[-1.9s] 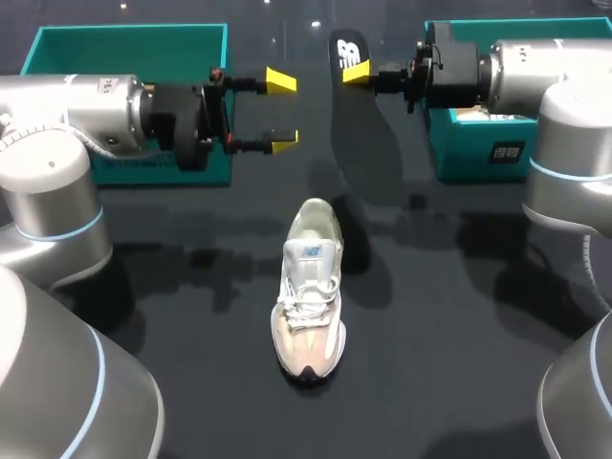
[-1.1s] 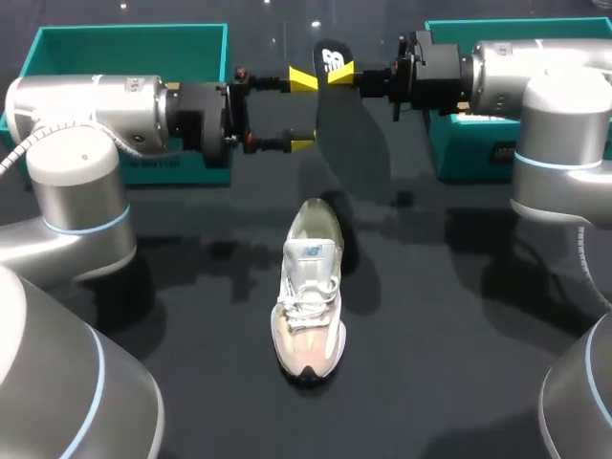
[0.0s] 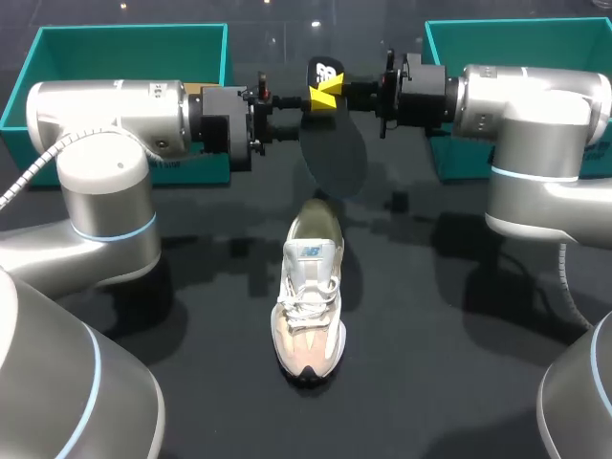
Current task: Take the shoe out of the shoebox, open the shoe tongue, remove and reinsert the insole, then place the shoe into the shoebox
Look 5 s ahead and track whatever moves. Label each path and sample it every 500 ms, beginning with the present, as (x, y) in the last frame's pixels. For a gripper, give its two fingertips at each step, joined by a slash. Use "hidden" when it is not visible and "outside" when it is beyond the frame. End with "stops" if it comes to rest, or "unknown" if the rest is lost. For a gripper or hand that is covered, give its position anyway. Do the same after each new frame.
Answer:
black and blue insole: (333, 133) (336, 127) (323, 124) (296, 124) (287, 109) (282, 98) (286, 95) (288, 95) (287, 106) (284, 121) (286, 143)
robot's left gripper: (335, 106)/(332, 125) (333, 119)/(333, 121) (320, 115)/(320, 118) (295, 116)/(294, 119) (282, 110)/(281, 113) (281, 107)/(281, 111) (283, 107)/(283, 109) (286, 104)/(287, 105) (287, 112)/(288, 112) (285, 118)/(286, 118) (285, 133)/(286, 132)
robot's right gripper: (318, 88)/(318, 90) (320, 90)/(320, 93) (327, 81)/(326, 105) (345, 73)/(341, 120) stops

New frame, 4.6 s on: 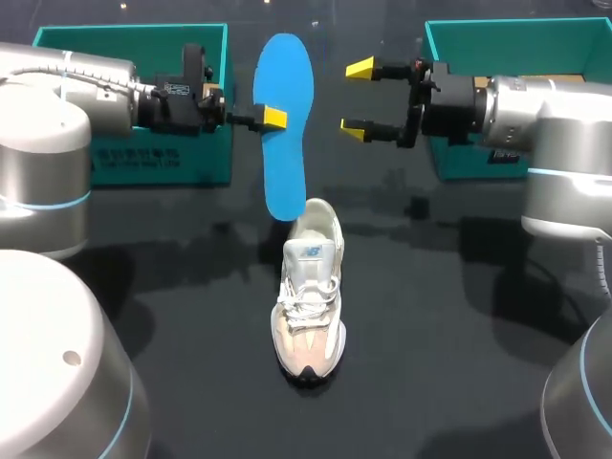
black and blue insole: (284, 123) (287, 148) (292, 160) (298, 165) stops
robot's left gripper: (285, 121)/(286, 120) (288, 137)/(288, 135) (294, 147)/(295, 145) (298, 150)/(298, 147) stops
robot's right gripper: (345, 73)/(341, 119) (345, 73)/(341, 119) (345, 77)/(349, 121) (337, 61)/(358, 108) (309, 48)/(349, 90) (277, 53)/(332, 80) (251, 67)/(313, 81) (232, 81)/(296, 87) (223, 88)/(288, 89) (227, 66)/(292, 79) (261, 63)/(321, 90)

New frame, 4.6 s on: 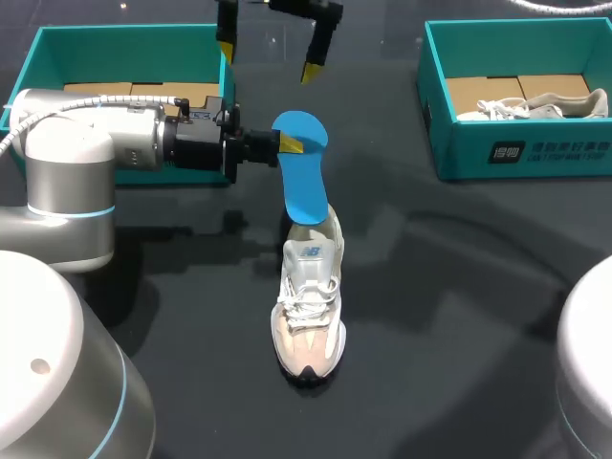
black and blue insole: (302, 165) (302, 165) (302, 165) (302, 165) (302, 165) (299, 162) (284, 144) (270, 126) (264, 113) (254, 112) (253, 124)
robot's left gripper: (302, 151)/(302, 149) (302, 151)/(302, 149) (302, 151)/(302, 149) (302, 151)/(302, 149) (302, 151)/(302, 149) (303, 148)/(303, 146) (282, 131)/(282, 129) (271, 130)/(271, 129) (265, 126)/(265, 128) (262, 132)/(262, 135) (254, 135)/(254, 138)
robot's right gripper: (234, 62)/(298, 78) (265, 65)/(323, 94) (276, 80)/(323, 118) (307, 97)/(342, 140) (343, 123)/(365, 165) (359, 130)/(365, 173) (354, 134)/(358, 176) stops

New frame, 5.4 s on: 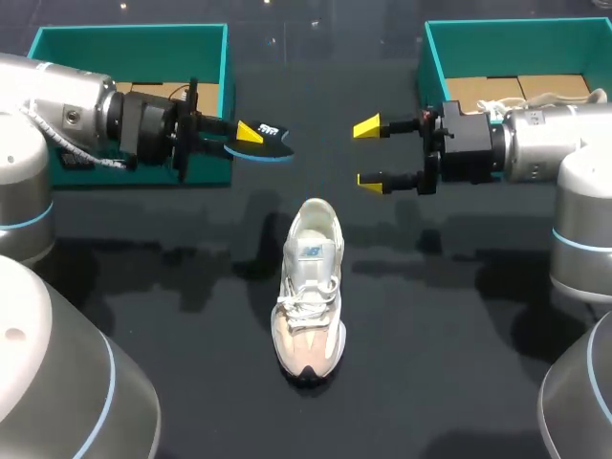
black and blue insole: (261, 142) (268, 155) (275, 166) (278, 171) (278, 167) (280, 159) (283, 151) (290, 149) (297, 149) (301, 149) (306, 152)
robot's left gripper: (262, 144)/(261, 148) (269, 154)/(268, 157) (276, 159)/(275, 161) (278, 163)/(278, 166) (278, 162)/(277, 164) (275, 155)/(275, 158) (285, 143)/(285, 146) (291, 142)/(290, 144) (297, 143)/(297, 145) (300, 143)/(300, 145) (304, 146)/(304, 148)
robot's right gripper: (353, 133)/(357, 176) (353, 133)/(357, 176) (350, 136)/(355, 178) (333, 140)/(338, 181) (333, 141)/(338, 182) (334, 141)/(338, 183) (319, 146)/(325, 186) (311, 147)/(318, 185) (302, 151)/(307, 174) (300, 156)/(303, 168) (299, 164)/(299, 166)

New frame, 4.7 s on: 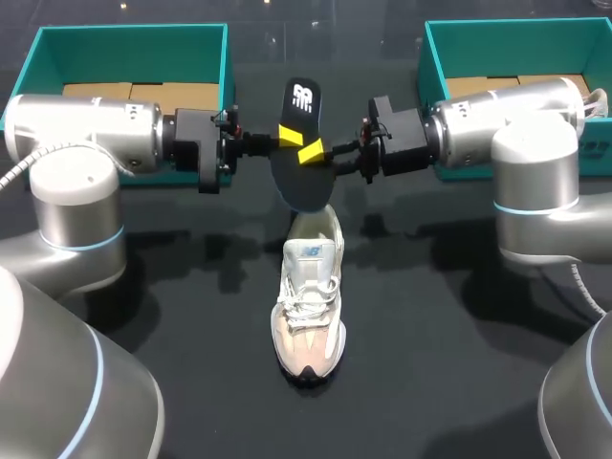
black and blue insole: (302, 149) (309, 153) (315, 157) (324, 160) (334, 155) (336, 146) (330, 143) (326, 143) (322, 147) stops
robot's left gripper: (302, 143)/(301, 145) (301, 141)/(299, 152) (269, 124)/(260, 165) (265, 136)/(251, 184) (262, 134)/(243, 187) (266, 147)/(249, 200) (274, 177)/(260, 224) (278, 185)/(264, 231) (272, 208)/(264, 254) (272, 212)/(266, 258) (277, 213)/(272, 257)
robot's right gripper: (298, 158)/(300, 169) (300, 164)/(300, 166) (310, 167)/(310, 168) (328, 173)/(328, 175) (329, 172)/(329, 173) (329, 163)/(330, 164) (327, 161)/(327, 161) (319, 163)/(320, 164) (315, 176)/(315, 176) stops

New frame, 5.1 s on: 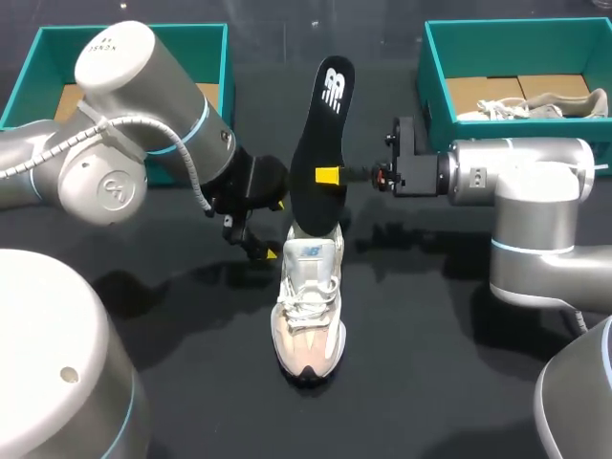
black and blue insole: (321, 151) (323, 156) (319, 166) (320, 179) (317, 194) (314, 206) (312, 213) (314, 211) (313, 211) (313, 216) (315, 222)
robot's right gripper: (315, 174)/(315, 174) (316, 180)/(316, 179) (311, 190)/(312, 189) (314, 201)/(314, 199) (312, 218)/(312, 216) (311, 238)/(311, 238) (310, 245)/(310, 245) (310, 236)/(312, 232) (308, 226)/(309, 221) (304, 214)/(304, 213) (306, 237)/(306, 237)

